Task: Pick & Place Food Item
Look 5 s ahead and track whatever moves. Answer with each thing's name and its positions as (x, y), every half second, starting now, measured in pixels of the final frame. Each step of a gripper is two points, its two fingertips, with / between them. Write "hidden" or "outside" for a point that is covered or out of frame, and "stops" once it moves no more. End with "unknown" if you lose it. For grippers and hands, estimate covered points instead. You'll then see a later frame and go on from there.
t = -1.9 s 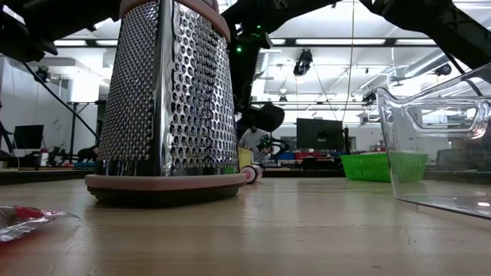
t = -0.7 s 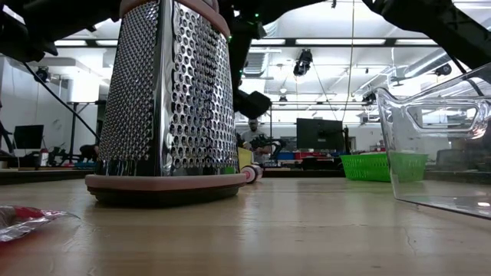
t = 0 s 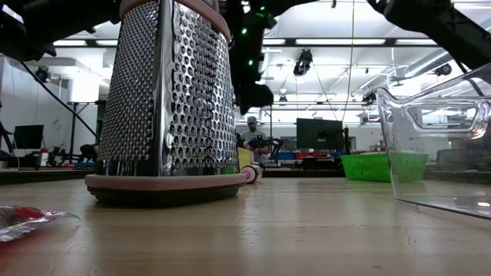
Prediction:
robot's left gripper: outside outside outside (172, 31)/(164, 15) (167, 65)/(160, 49) (120, 70)/(108, 52) (85, 59)/(57, 34) outside (87, 6)/outside (92, 2)/outside (105, 9)/outside
robot's right gripper: (244, 112)/(241, 104) (216, 37)/(217, 38) outside (302, 3)/(298, 9) (308, 19)/(303, 26) (318, 25)/(311, 31) (345, 15)/(334, 23) outside outside outside outside

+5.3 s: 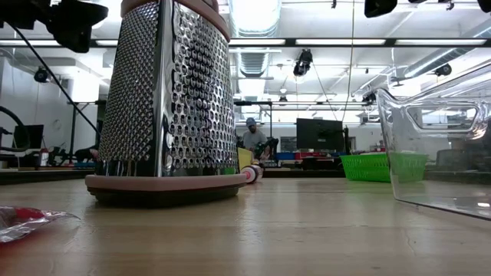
robot's left gripper: (106, 5)/outside (107, 2)/outside (107, 2)/outside (100, 1)/outside (80, 62)/(42, 37) (80, 94)/(54, 69) (48, 105)/(27, 83) outside outside outside outside
robot's right gripper: outside outside outside outside outside outside/(372, 7) outside/(367, 10) stops

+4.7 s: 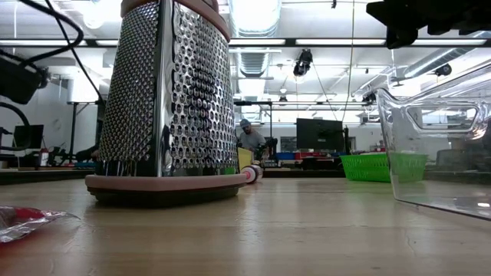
pink frosted donut: hidden hidden hidden (3, 148) (51, 107) (107, 35) hidden (273, 0) (286, 13) (293, 34) (290, 41)
robot's left gripper: outside outside outside outside (64, 112)/(64, 112) (119, 34)/(119, 34) outside outside outside (295, 32)/(295, 32) (295, 33)/(295, 33)
robot's right gripper: outside/(367, 9) outside/(367, 9) outside/(367, 8) outside/(367, 9) outside/(367, 9) outside/(365, 4) (357, 6)/(350, 14) (346, 12)/(342, 18) (323, 36)/(322, 38) (327, 37)/(323, 36) (308, 39)/(303, 37)

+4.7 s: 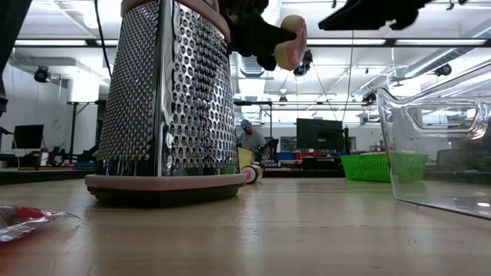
pink frosted donut: (291, 42) (290, 40) (290, 40) (294, 49) (298, 57) (310, 66) (335, 85) (364, 103) (384, 128) (390, 142) (383, 144)
robot's left gripper: (295, 32)/(295, 32) (294, 31)/(294, 31) (292, 34)/(292, 33) (292, 36)/(291, 35) (294, 42)/(290, 38) (293, 29)/(283, 16) (272, 3)/outside (242, 10)/outside (219, 15)/outside stops
robot's right gripper: (323, 29)/(318, 28) (298, 41)/(292, 39) (296, 33)/(288, 34) (301, 60)/(301, 60) (305, 63)/(305, 63) (314, 66)/(314, 66) (340, 84)/(340, 84) (372, 105)/(372, 105) (382, 122)/(382, 122) (397, 144)/(397, 144) (380, 139)/(381, 139)

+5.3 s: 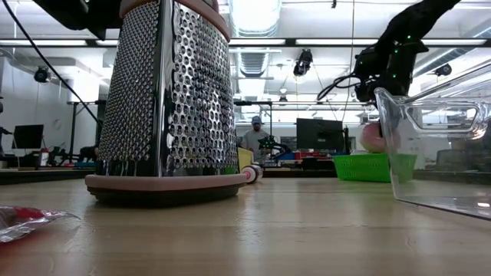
pink frosted donut: (380, 140) (379, 140) (376, 143) (373, 147) stops
robot's left gripper: (219, 14)/outside (219, 13)/outside (219, 12)/outside (219, 12)/outside (218, 17)/(210, 1) (213, 25)/(206, 10) (211, 46)/(210, 34) (195, 71)/(191, 58) (165, 109)/(164, 96) (104, 137)/(99, 124) (35, 130)/(12, 96)
robot's right gripper: (382, 137)/(383, 138) (382, 137)/(384, 140) (376, 135)/(380, 137) (371, 135)/(375, 136) (332, 76)/(332, 82) (326, 89)/(317, 91) (307, 90)/(300, 92) (310, 74)/(301, 76) (321, 69)/(311, 70) (333, 77)/(322, 78) (338, 81)/(326, 81)

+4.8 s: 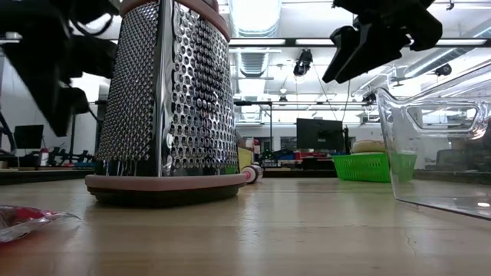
red wrapped snack bar: (17, 223) (13, 223) (10, 223) (6, 223) (6, 217) (19, 199) (25, 192) (22, 192) (19, 192) stops
robot's left gripper: (64, 136)/(50, 113) outside outside outside outside outside outside outside outside outside outside
robot's right gripper: (337, 81)/(325, 81) (338, 82)/(326, 82) (343, 71)/(332, 69) (355, 60)/(342, 59) (359, 63)/(346, 61) stops

